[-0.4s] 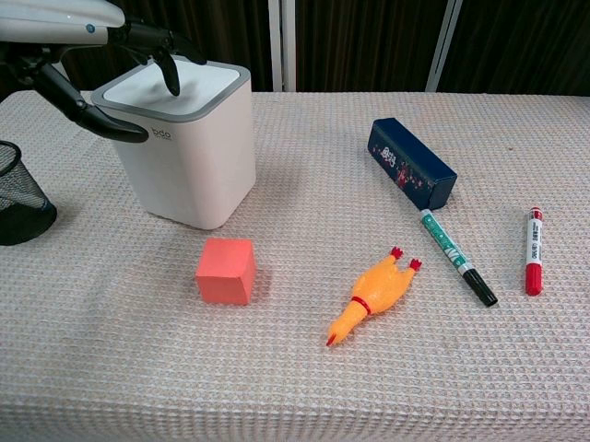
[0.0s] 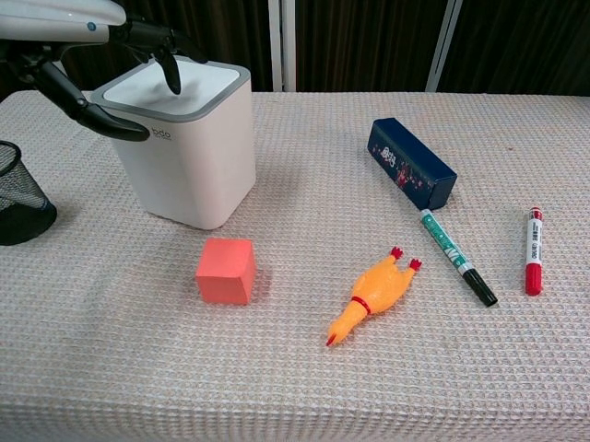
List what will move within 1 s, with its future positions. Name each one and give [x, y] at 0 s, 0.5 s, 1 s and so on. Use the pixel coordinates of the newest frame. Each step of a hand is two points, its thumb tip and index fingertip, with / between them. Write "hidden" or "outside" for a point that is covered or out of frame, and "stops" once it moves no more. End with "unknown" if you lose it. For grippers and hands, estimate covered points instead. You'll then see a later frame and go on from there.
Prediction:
robot hand: [147, 134]/[205, 62] [148, 140]/[206, 66] [142, 121]/[195, 46]

